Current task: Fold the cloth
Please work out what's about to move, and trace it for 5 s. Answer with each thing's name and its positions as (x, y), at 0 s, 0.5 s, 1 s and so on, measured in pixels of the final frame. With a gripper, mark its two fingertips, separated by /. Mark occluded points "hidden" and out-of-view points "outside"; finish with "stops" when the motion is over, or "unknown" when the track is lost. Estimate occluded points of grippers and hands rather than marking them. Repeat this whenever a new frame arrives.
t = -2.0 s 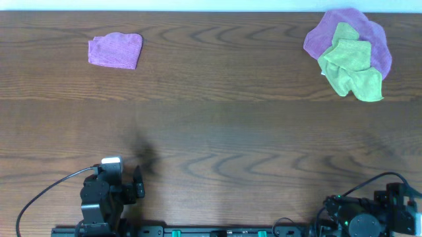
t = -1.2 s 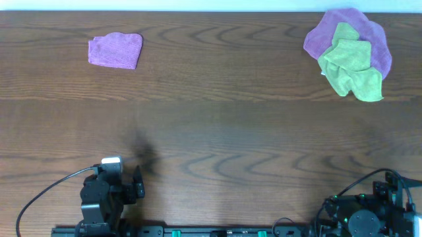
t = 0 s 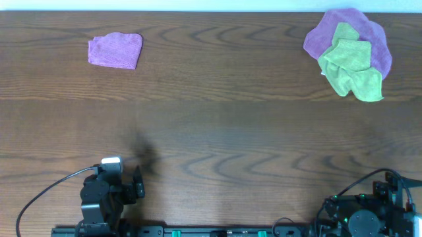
robot's right gripper: outside outside (420, 174)/outside (323, 126)/(354, 137) (306, 90)/(334, 98) (321, 65)/(350, 76) (318, 73)/(345, 85) (321, 66)/(349, 76) (340, 42)/(366, 51) (328, 49)/(353, 58) (322, 50)/(348, 56)

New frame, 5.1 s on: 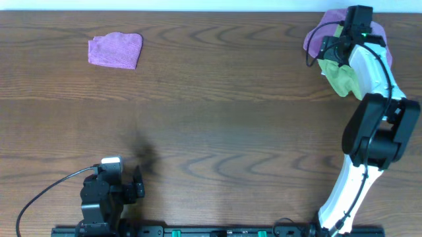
green cloth: (351, 65) (351, 65) (348, 63) (332, 55) (292, 55) (277, 76) (262, 96) (248, 113) (240, 121) (232, 129) (229, 132)
robot's right gripper: (326, 51)/(352, 58) (334, 60)/(348, 63) (345, 59)/(345, 59) (336, 19)/(336, 19) (310, 30)/(310, 30) (331, 81)/(331, 81) (312, 135)/(312, 135) (239, 117)/(259, 111) (244, 130)/(279, 117) (234, 148)/(264, 136) (231, 145)/(254, 134)

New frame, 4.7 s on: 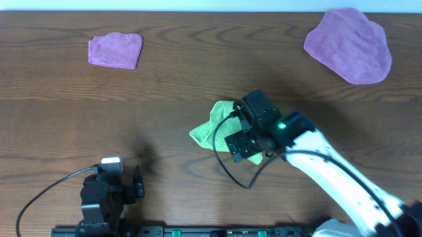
green cloth: (229, 132) (229, 132) (229, 132) (229, 135) (229, 136) (230, 136) (230, 133) (231, 130) (239, 117) (245, 110) (251, 109)
robot's right gripper: (229, 149)/(257, 136) (231, 139)/(253, 127) (237, 120)/(260, 108) (235, 134)/(254, 122) (233, 136)/(251, 124) (223, 144)/(239, 133) (240, 137)/(240, 137) (249, 91)/(249, 91) (252, 74)/(252, 74) (284, 71)/(284, 71) (298, 77)/(298, 77)

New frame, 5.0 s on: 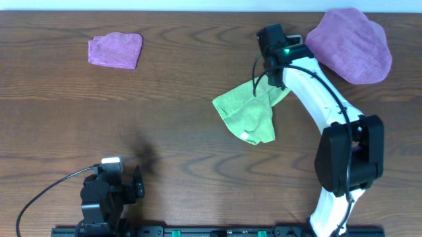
green cloth: (251, 109) (262, 109) (263, 109) (263, 109) (263, 109) (263, 109) (264, 109) (261, 108) (257, 105) (246, 95) (240, 90)
robot's right gripper: (298, 77)/(298, 77) (273, 88)/(303, 87) (229, 108)/(241, 105) (225, 119)/(241, 111) (227, 118)/(240, 109) (228, 117)/(235, 111) (232, 112)/(238, 108) (232, 102)/(232, 102) (225, 69)/(225, 69) (210, 49)/(212, 47) (213, 71)/(238, 54)

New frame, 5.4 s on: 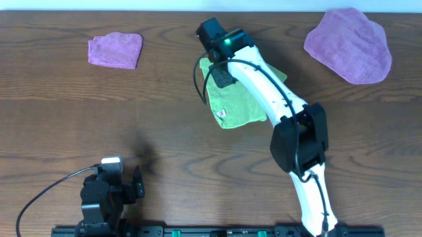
green cloth: (241, 91) (241, 91) (241, 91) (233, 100) (221, 115) stops
robot's left gripper: (105, 169)/(138, 168) (105, 169)/(138, 168) (105, 169)/(138, 168) (105, 169)/(138, 168) (105, 169)/(138, 168) (105, 169)/(138, 168) (105, 169)/(138, 168) (105, 170)/(137, 168) (103, 163)/(136, 161) (139, 147)/(167, 161) (161, 148)/(183, 175)
robot's right gripper: (235, 77)/(235, 77) (231, 96)/(231, 96) (224, 121)/(224, 121) (216, 124)/(216, 124) (176, 157)/(176, 157) (213, 118)/(213, 118) (230, 99)/(259, 89) (252, 141)/(288, 133) (232, 146)/(267, 139) (245, 129)/(279, 129) (248, 127)/(283, 128)

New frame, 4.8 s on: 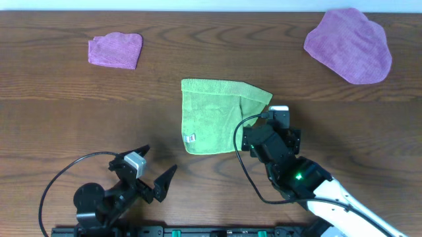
robot's left gripper: (150, 147)/(176, 166) (174, 159)/(189, 194) (175, 160)/(189, 196) (151, 135)/(172, 146) (180, 122)/(201, 127) (180, 112)/(203, 117) (182, 108)/(198, 111) (166, 105)/(191, 103) (188, 94)/(208, 93) (180, 94)/(198, 93) (180, 93)/(197, 93)
robot's right gripper: (249, 126)/(283, 127) (247, 128)/(281, 128) (247, 132)/(281, 131) (246, 131)/(280, 129) (260, 123)/(297, 121) (274, 119)/(311, 121) (276, 118)/(310, 121) (280, 113)/(314, 115) (280, 113)/(313, 115) (277, 115)/(310, 115) (274, 116)/(306, 116)

